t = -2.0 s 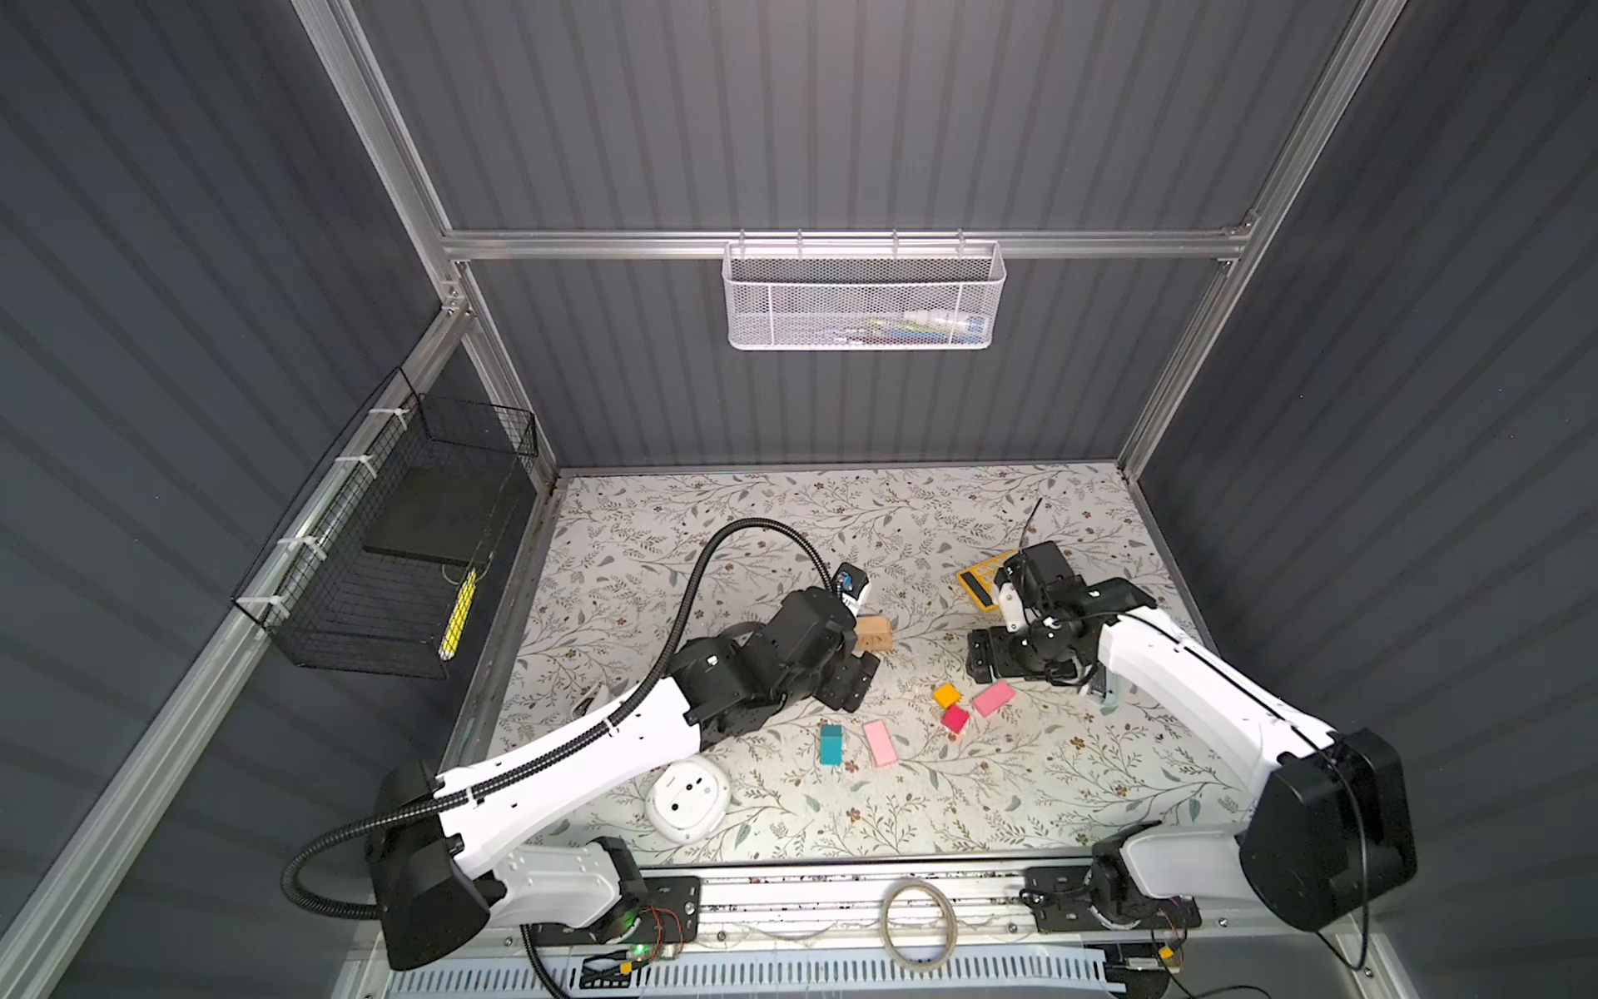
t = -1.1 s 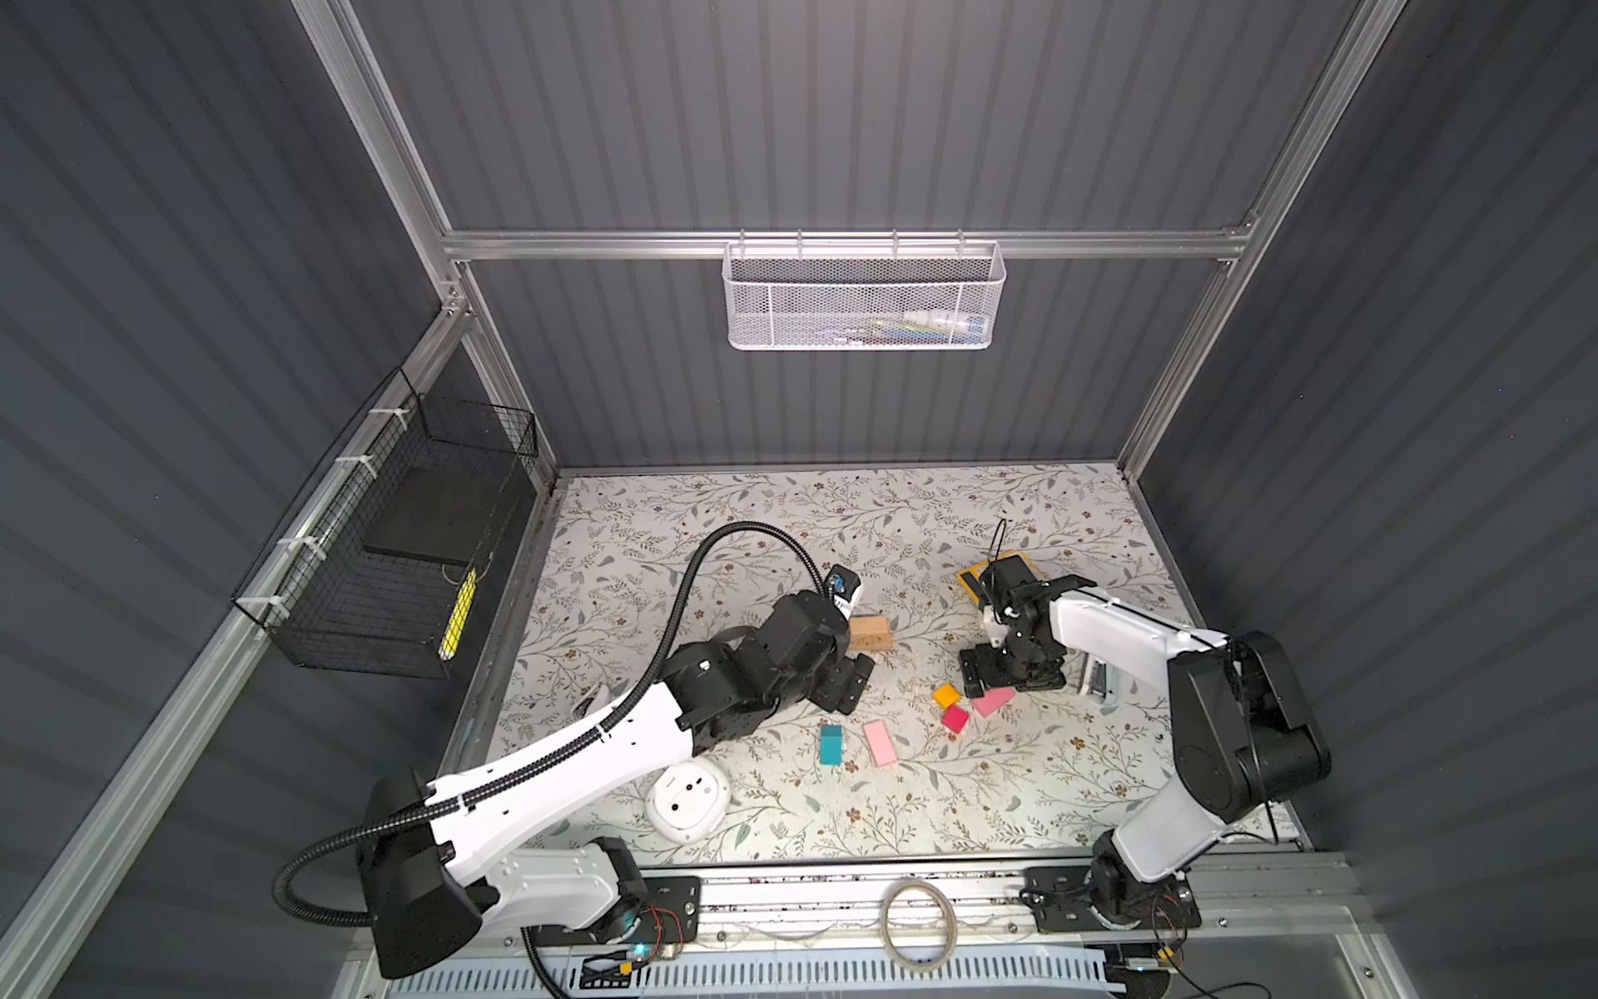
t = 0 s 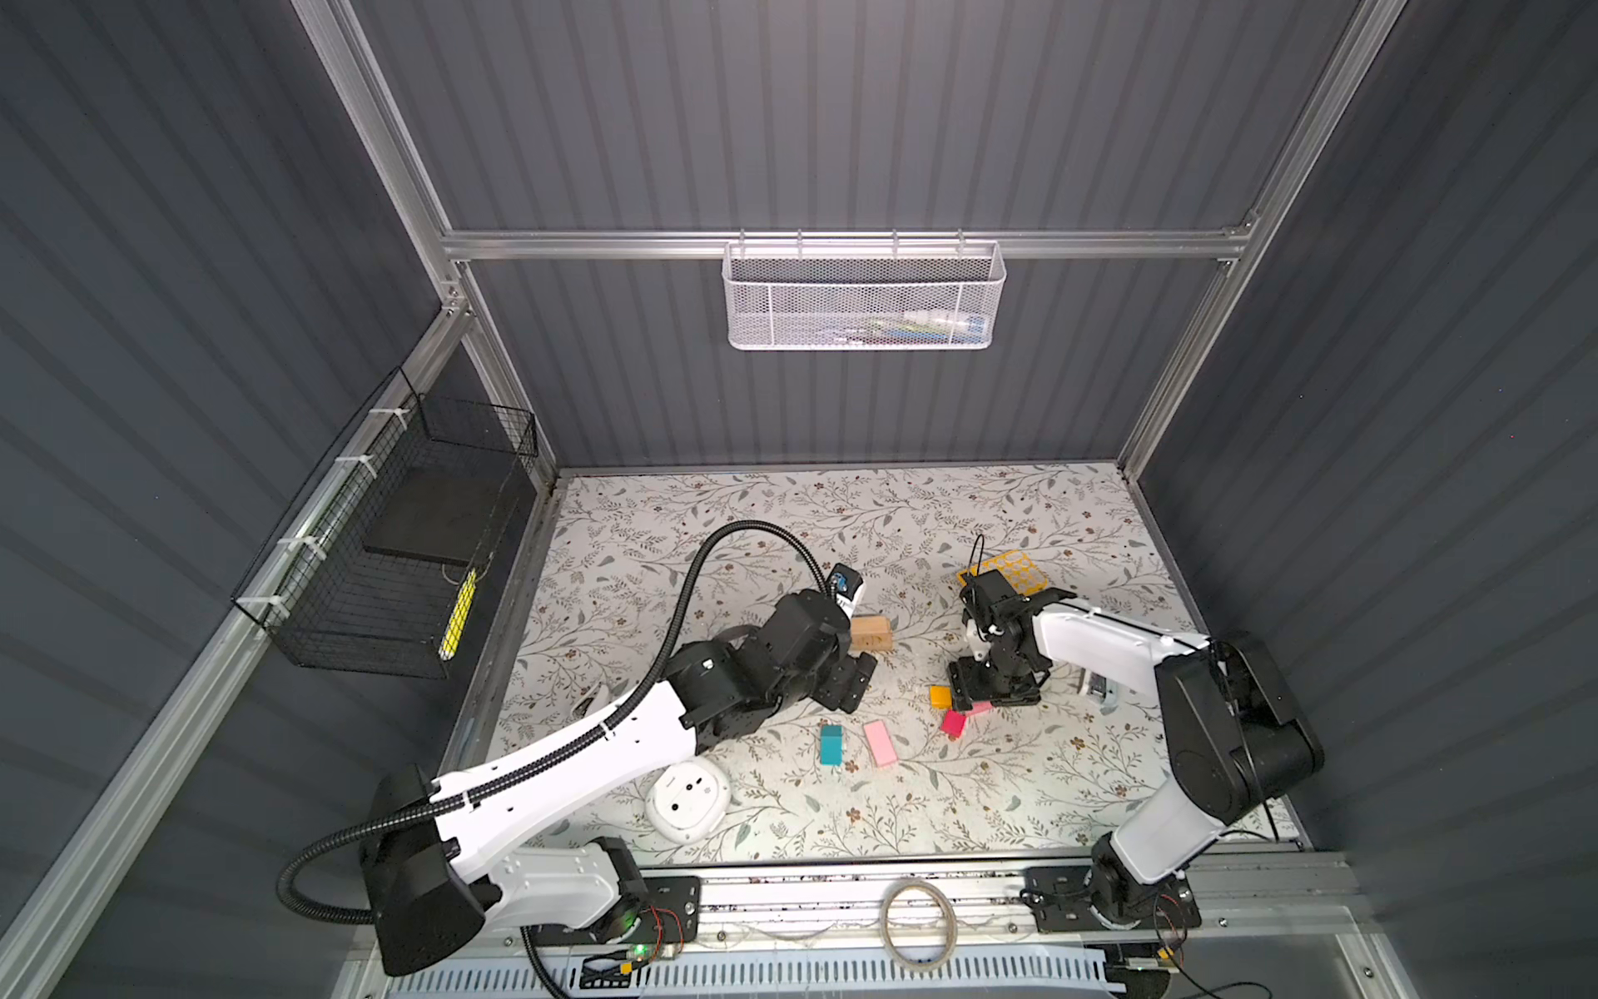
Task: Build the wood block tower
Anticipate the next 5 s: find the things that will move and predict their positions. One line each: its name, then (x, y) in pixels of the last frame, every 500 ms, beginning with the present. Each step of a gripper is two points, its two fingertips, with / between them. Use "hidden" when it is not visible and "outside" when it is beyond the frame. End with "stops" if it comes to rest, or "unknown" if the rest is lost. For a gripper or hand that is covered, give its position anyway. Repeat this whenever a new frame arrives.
dark pink rectangular block: (981, 702) (981, 699) (981, 699) (980, 699) (979, 699) (979, 699) hidden hidden hidden (873, 603) (869, 604)
robot's left gripper: (816, 629)/(870, 661) (815, 631)/(869, 663) (815, 631)/(869, 663) (818, 635)/(871, 667) (818, 635)/(871, 667) (818, 636)/(871, 668) (817, 635)/(871, 667) (810, 632)/(864, 663) (757, 612)/(817, 635) (735, 612)/(798, 632) (734, 613)/(797, 634)
robot's right gripper: (954, 708)/(999, 705) (956, 706)/(1002, 704) (957, 704)/(1004, 701) (956, 709)/(1001, 703) (956, 707)/(998, 702) (956, 707)/(997, 702) (958, 709)/(996, 704) (952, 666)/(991, 664) (892, 616)/(931, 614) (847, 606)/(884, 604) (845, 606)/(882, 605)

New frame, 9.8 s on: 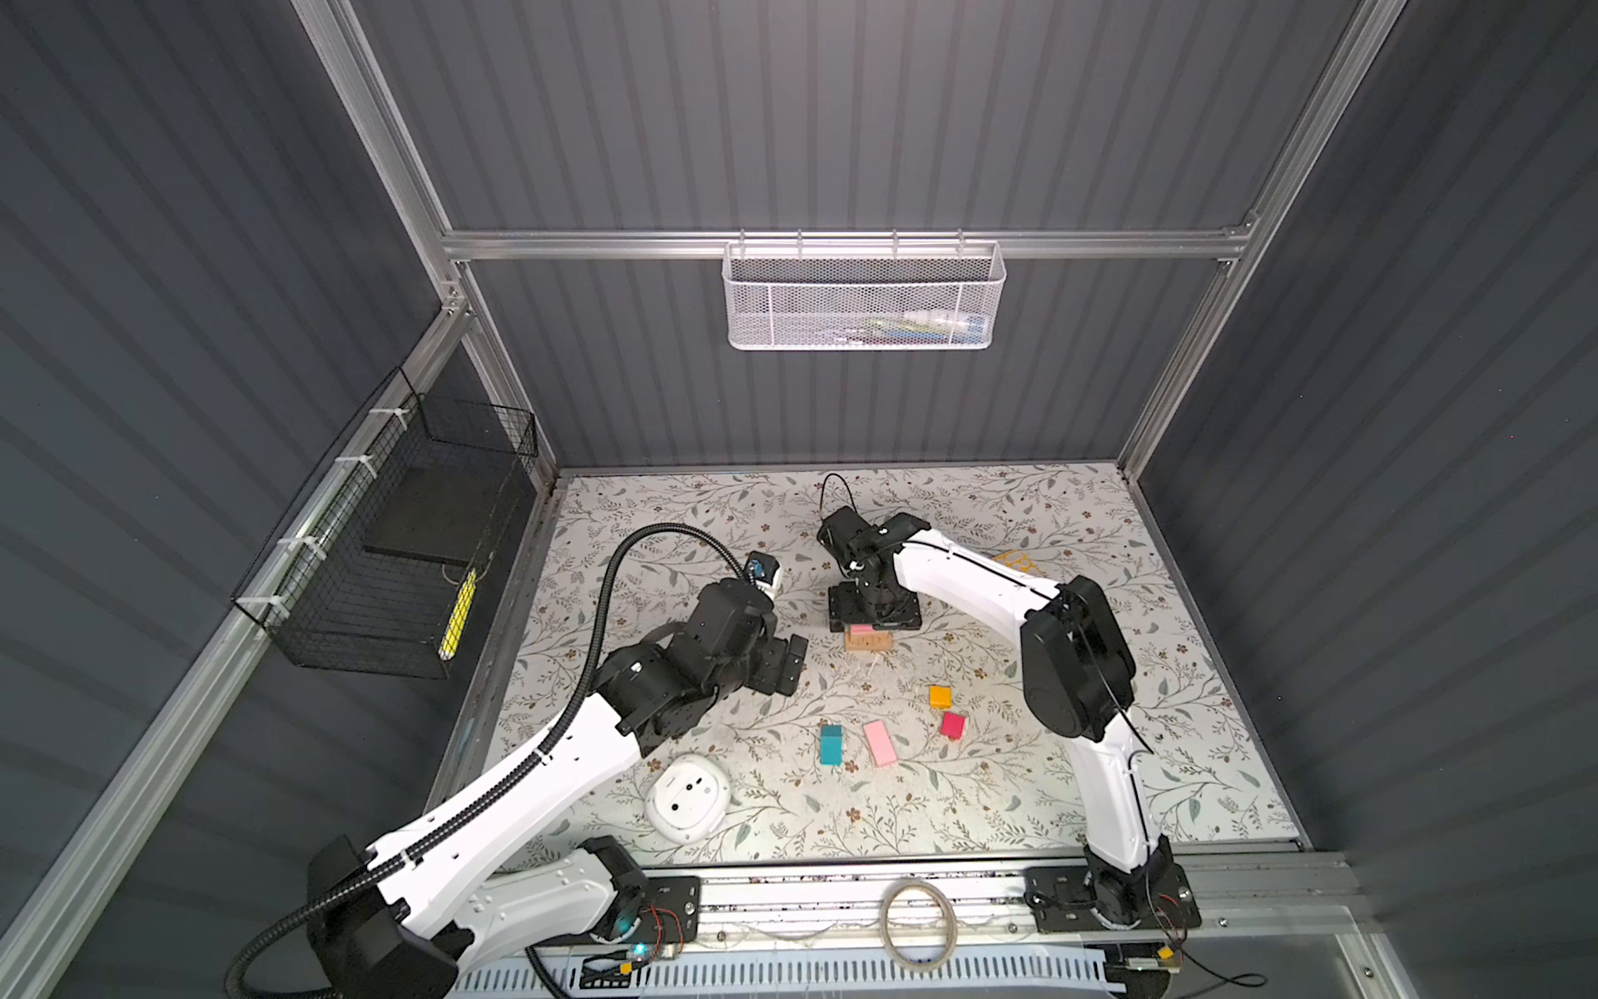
robot's left gripper: (738, 622)/(801, 644) (742, 626)/(803, 649) (784, 619)/(836, 640) (880, 633)/(926, 659) (927, 673)/(967, 698) (925, 686)/(965, 703) (911, 678)/(949, 687) (921, 687)/(958, 695) stops
robot's right gripper: (841, 628)/(895, 627) (851, 600)/(914, 601) (917, 568)/(982, 580) (981, 522)/(1034, 543) (1094, 557)/(1134, 582) (1117, 573)/(1156, 600) stops

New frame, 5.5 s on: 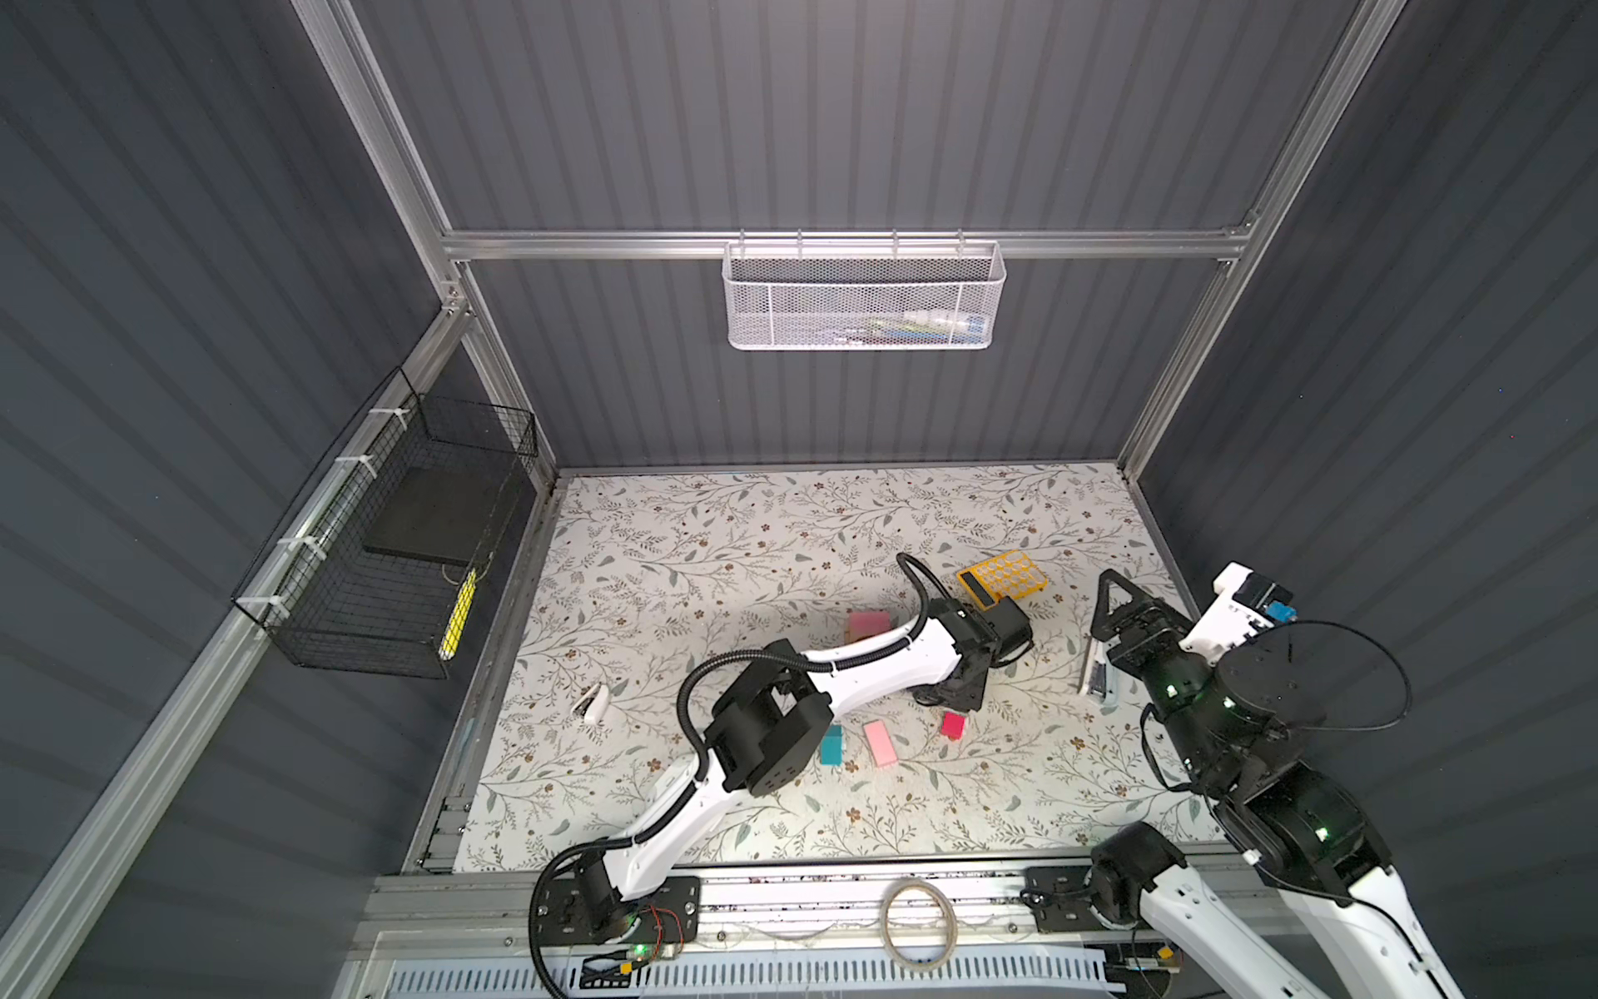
robot's left gripper: (930, 692)/(952, 698) (930, 691)/(954, 698) (931, 693)/(952, 699) (932, 693)/(950, 698) (938, 680)/(956, 685) (927, 652)/(946, 656) (864, 618)/(883, 620) (846, 614)/(865, 614) stops
robot's right gripper: (1104, 572)/(1148, 599) (1104, 572)/(1149, 599) (1105, 572)/(1149, 599) (1105, 572)/(1149, 600) (1101, 573)/(1146, 601) (1090, 571)/(1138, 598) (1072, 563)/(1121, 589) stops

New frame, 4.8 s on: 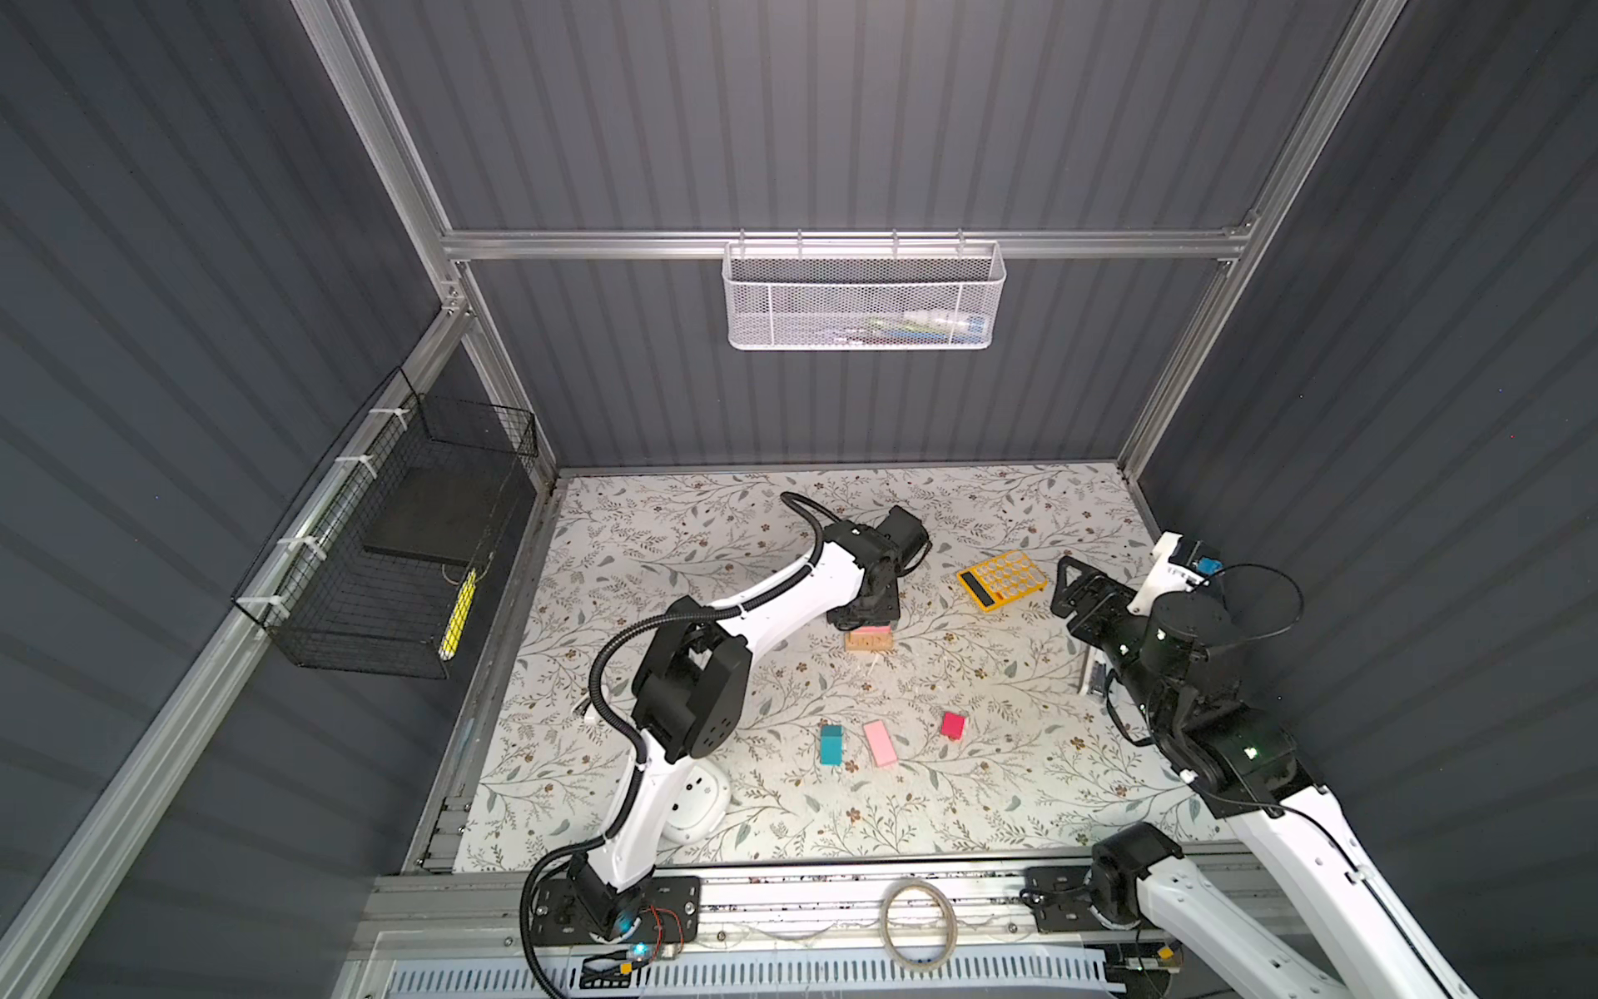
robot's left gripper: (852, 616)/(871, 616) (848, 617)/(874, 615) (842, 612)/(883, 610) (817, 564)/(867, 562) (758, 536)/(818, 533) (748, 572)/(807, 572) (742, 574)/(801, 573) stops
robot's right gripper: (1063, 560)/(1112, 586) (1063, 560)/(1111, 586) (1043, 559)/(1101, 588) (998, 567)/(1055, 590) (959, 617)/(1007, 629) (936, 675)/(980, 684) (936, 706)/(979, 716) (931, 713)/(972, 722) (935, 720)/(971, 728) (937, 722)/(964, 729) (938, 724)/(958, 729)

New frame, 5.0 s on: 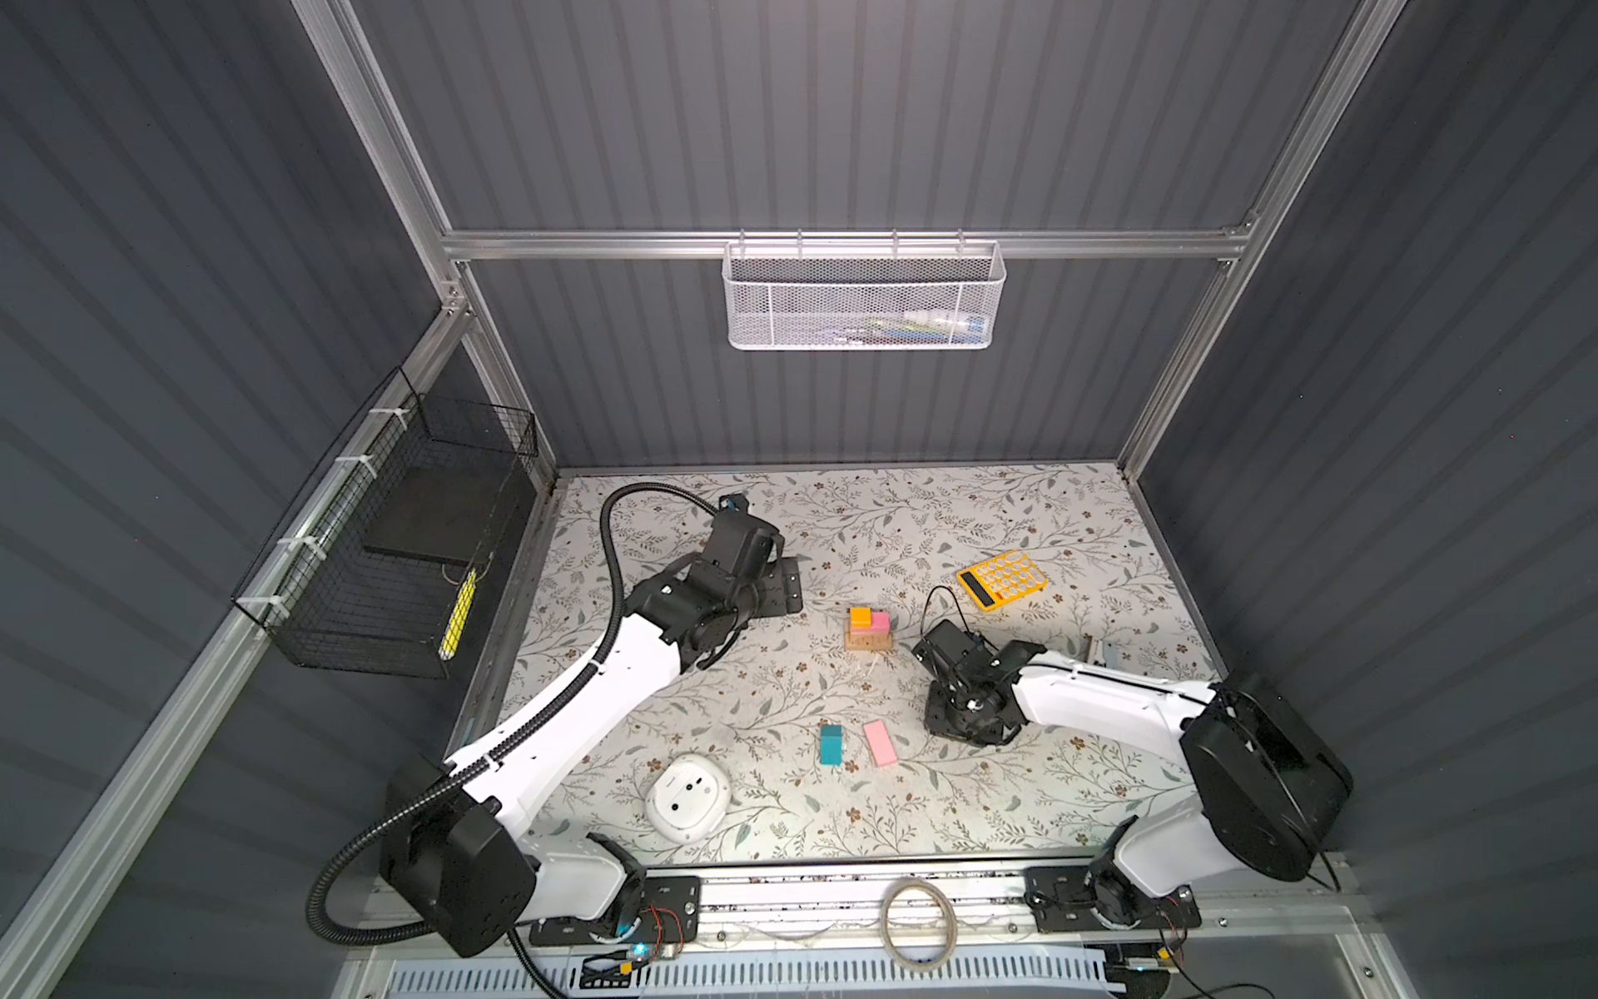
robot's left gripper: (735, 582)/(792, 576) (739, 581)/(793, 575) (763, 583)/(806, 579) (783, 594)/(816, 590) stops
robot's right gripper: (937, 724)/(958, 729) (938, 714)/(958, 717) (918, 641)/(938, 643) (900, 622)/(919, 623) (886, 617)/(905, 617) (879, 609)/(897, 609) stops

